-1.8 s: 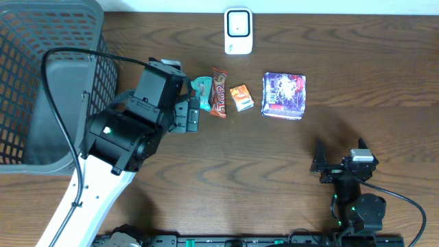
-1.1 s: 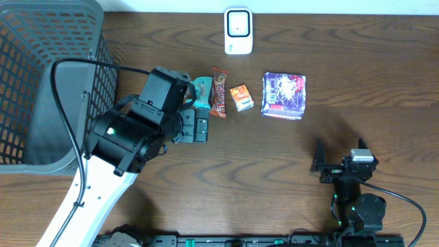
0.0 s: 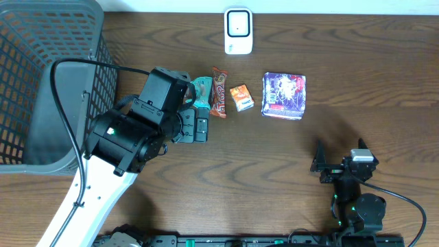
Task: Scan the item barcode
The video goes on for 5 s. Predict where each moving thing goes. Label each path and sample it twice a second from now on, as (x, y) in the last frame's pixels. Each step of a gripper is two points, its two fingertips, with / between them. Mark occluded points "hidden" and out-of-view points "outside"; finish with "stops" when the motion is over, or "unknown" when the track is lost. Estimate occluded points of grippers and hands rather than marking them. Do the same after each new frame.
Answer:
right gripper: (319, 141)/(361, 139) (319, 141)/(361, 139) (319, 141)/(361, 139) (319, 141)/(361, 139) (319, 141)/(361, 139) (319, 141)/(361, 139) (319, 141)/(361, 139) (319, 123)/(343, 113) (319, 105)/(325, 87) (318, 88)/(307, 60) (311, 91)/(305, 71)

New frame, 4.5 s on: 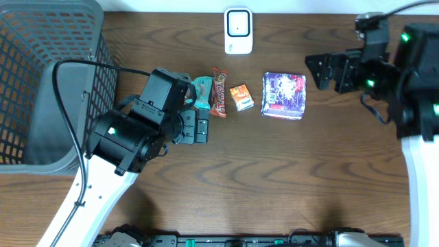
purple and pink packet: (284, 96) (285, 95) (286, 95) (287, 94) (326, 79) (314, 85) (291, 97) (292, 96) (291, 97) (284, 73) (272, 20)
right gripper: (318, 88)/(307, 60) (311, 91)/(305, 71) (304, 95)/(303, 81) (297, 98)/(302, 92) (311, 91)/(315, 84) (284, 89)/(285, 76) (257, 89)/(255, 71) (288, 92)/(284, 81) (301, 99)/(301, 93) (290, 82)/(293, 76) (282, 32)/(279, 25)

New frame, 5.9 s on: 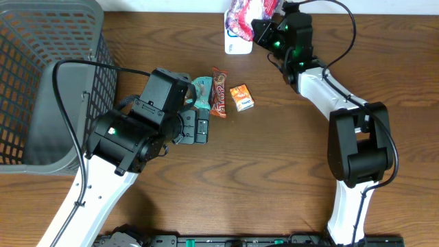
purple and pink packet: (252, 13) (266, 17) (382, 51) (388, 67) stops
small orange tissue pack: (241, 97) (241, 97) (241, 97) (241, 97) (241, 97) (241, 97) (241, 97) (240, 95) (238, 91) (244, 57) (250, 22)
right gripper: (254, 29)/(252, 22) (268, 33)/(267, 26) (381, 62)/(379, 54) (388, 70)/(383, 47) (342, 61)/(332, 44) (272, 78)/(263, 67) (242, 98)/(236, 88) (243, 98)/(239, 91) (242, 94)/(241, 89) (245, 62)/(245, 56) (247, 30)/(249, 22)

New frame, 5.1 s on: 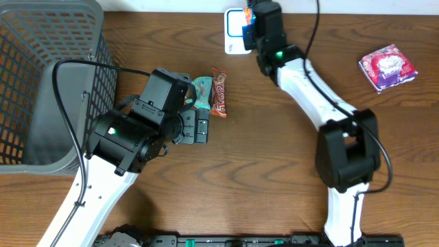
purple and pink packet: (388, 69) (388, 69) (388, 69) (390, 68) (397, 68) (404, 67) stops
small orange tissue pack: (252, 15) hidden hidden hidden hidden (377, 77) (370, 77) (363, 76) (356, 76) stops
red chocolate bar: (219, 93) (219, 93) (219, 93) (219, 93) (219, 93) (219, 93) (219, 93) (219, 93) (219, 93) (219, 93) (231, 97)
right gripper: (248, 23)/(250, 15) (273, 26)/(274, 17) (298, 28)/(299, 19) (322, 35)/(323, 25) (347, 59)/(347, 47) (371, 84)/(372, 69) (323, 87)/(322, 73) (275, 90)/(273, 77) (227, 93)/(224, 81) (215, 104)/(218, 91) (230, 104)/(232, 95)

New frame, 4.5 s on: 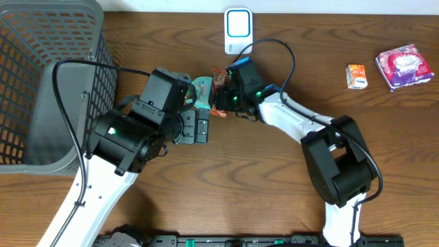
red chocolate bar: (219, 93) (231, 97) (265, 108) (265, 112) (265, 109) (252, 59) (246, 29) (252, 31) (333, 46) (372, 70) (377, 75)
right gripper: (215, 104)/(218, 91) (230, 104)/(232, 95) (259, 110)/(268, 107) (261, 110)/(270, 108) (259, 111)/(268, 110) (248, 63)/(254, 60) (243, 34)/(248, 31) (248, 34)/(254, 31) (327, 46)/(335, 44) (360, 63)/(374, 61) (302, 61)/(299, 51)

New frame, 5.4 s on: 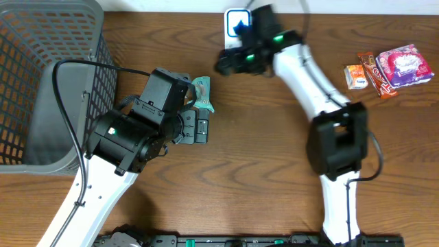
small orange tissue pack: (356, 76) (356, 76) (356, 76) hidden hidden (356, 76) (356, 76) (356, 76) (354, 77) (348, 81) (345, 82)
teal packet: (200, 94) (200, 94) (205, 93) (257, 82) (252, 72) (245, 54) (239, 16) (280, 29) (367, 62) (368, 77) (364, 75)
right gripper: (222, 74)/(217, 64) (200, 97)/(198, 80) (204, 94)/(202, 83) (263, 80)/(261, 74) (257, 71)/(255, 66) (248, 56)/(247, 51) (237, 23)/(242, 16) (276, 34)/(281, 28) (361, 62)/(372, 60) (369, 63)/(383, 58) (391, 45)/(402, 19)

